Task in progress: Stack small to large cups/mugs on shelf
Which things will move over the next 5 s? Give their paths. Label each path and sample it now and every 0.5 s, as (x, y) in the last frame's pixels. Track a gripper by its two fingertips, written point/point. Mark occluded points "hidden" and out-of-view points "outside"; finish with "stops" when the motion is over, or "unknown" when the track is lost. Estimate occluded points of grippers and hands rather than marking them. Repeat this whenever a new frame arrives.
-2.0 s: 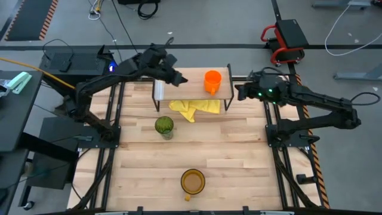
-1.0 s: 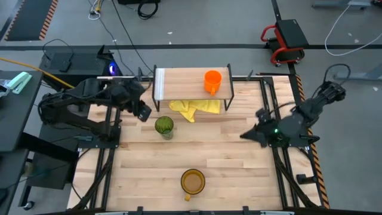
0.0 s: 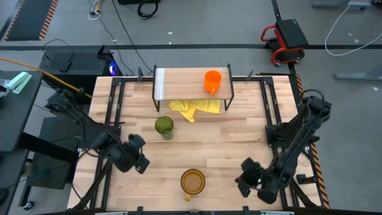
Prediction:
amber glass mug: (193, 183) (193, 183) (193, 183) (192, 182) (191, 179) (190, 171) (189, 162) (189, 156) stops
robot's left gripper: (147, 161)/(148, 161) (156, 172)/(157, 172) (164, 176)/(164, 176) (172, 182)/(172, 183) (180, 184)/(180, 185) (183, 181)/(183, 181) (186, 174)/(187, 174) (187, 176)/(187, 176) (174, 173)/(174, 173) (179, 167)/(179, 167) (179, 166)/(180, 166)
robot's right gripper: (235, 181)/(236, 180) (209, 183)/(210, 183) (210, 192)/(210, 192) (203, 192)/(203, 192) (199, 186)/(199, 186) (197, 180)/(197, 180) (196, 171)/(196, 171) (199, 165)/(199, 164) (216, 170)/(216, 170) (214, 168)/(214, 167) (214, 167)/(214, 167)

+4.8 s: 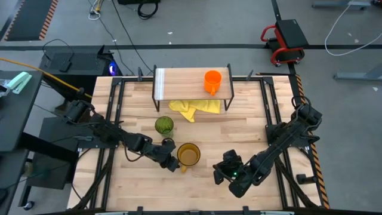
robot's left gripper: (179, 167)/(179, 167) (180, 166)/(180, 166) (182, 166)/(183, 166) (193, 170)/(193, 170) (190, 175)/(190, 176) (188, 179)/(188, 180) (175, 177)/(176, 178) (160, 164)/(160, 164) (151, 156)/(152, 157) (160, 164)/(161, 164) (162, 162)/(163, 162)
robot's right gripper: (214, 167)/(214, 167) (214, 166)/(214, 166) (213, 166)/(213, 166) (213, 166)/(213, 166) (219, 177)/(219, 177) (225, 186)/(226, 186) (222, 186)/(222, 186) (223, 175)/(224, 174) (226, 174)/(227, 173) (208, 177)/(210, 176) (198, 177)/(201, 176)

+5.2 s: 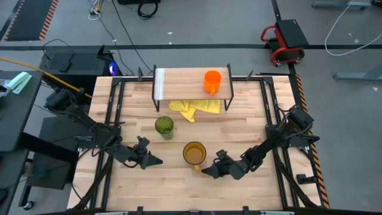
robot's right gripper: (201, 171)/(203, 170) (199, 166)/(201, 165) (197, 166)/(199, 165) (196, 168)/(198, 167) (194, 167)/(195, 166) (199, 177)/(201, 176) (206, 195)/(207, 195) (192, 191)/(194, 191) (196, 177)/(198, 177) (193, 170)/(196, 169) (190, 167)/(193, 166)

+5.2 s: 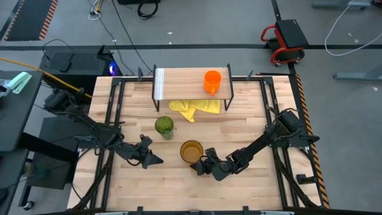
amber glass mug: (192, 153) (189, 152) (186, 152) (183, 151) (185, 135) (186, 113) (186, 91) (189, 86) (192, 84) stops
robot's right gripper: (190, 166)/(192, 165) (190, 164)/(191, 164) (187, 164)/(188, 164) (184, 164)/(184, 164) (190, 152)/(191, 151) (185, 121)/(185, 121) (185, 100)/(185, 100) (188, 97)/(188, 97) (190, 92)/(190, 92) stops

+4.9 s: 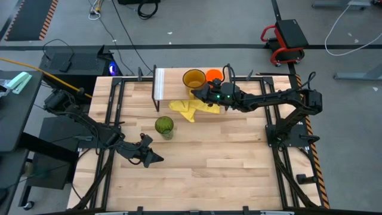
robot's left gripper: (163, 159)/(163, 160) (163, 159)/(164, 159) (163, 159)/(164, 159) (163, 159)/(164, 159) (163, 159)/(164, 159) (163, 158)/(164, 159) (163, 158)/(164, 159) (163, 158)/(163, 159) (163, 158)/(163, 159) (163, 158)/(164, 159) (172, 144)/(172, 144)
robot's right gripper: (191, 91)/(192, 92) (191, 91)/(192, 92) (191, 91)/(193, 93) (191, 94)/(192, 96) (192, 91)/(193, 93) (192, 91)/(193, 93) (192, 91)/(194, 93) (193, 92)/(195, 94) (196, 96)/(199, 97) (209, 99)/(211, 99) (222, 91)/(222, 91)

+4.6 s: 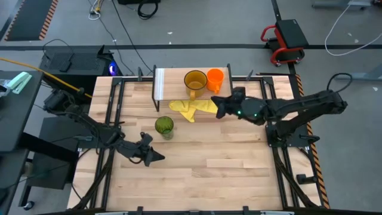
robot's left gripper: (164, 158)/(164, 158) (173, 140)/(173, 140) (182, 124)/(182, 124) (181, 119)/(181, 119) (181, 120)/(181, 120) (181, 120)/(181, 120) (181, 120)/(181, 120) (180, 117)/(181, 118) (180, 114)/(180, 114) (163, 118)/(164, 118) (147, 118)/(148, 118)
robot's right gripper: (211, 98)/(213, 97) (221, 92)/(221, 92) (211, 91)/(211, 91) (203, 89)/(203, 89) (203, 84)/(203, 84) (205, 81)/(205, 81) (210, 80)/(210, 80) (209, 82)/(209, 82) (223, 86)/(224, 86) (233, 113)/(233, 113) (236, 127)/(237, 126)

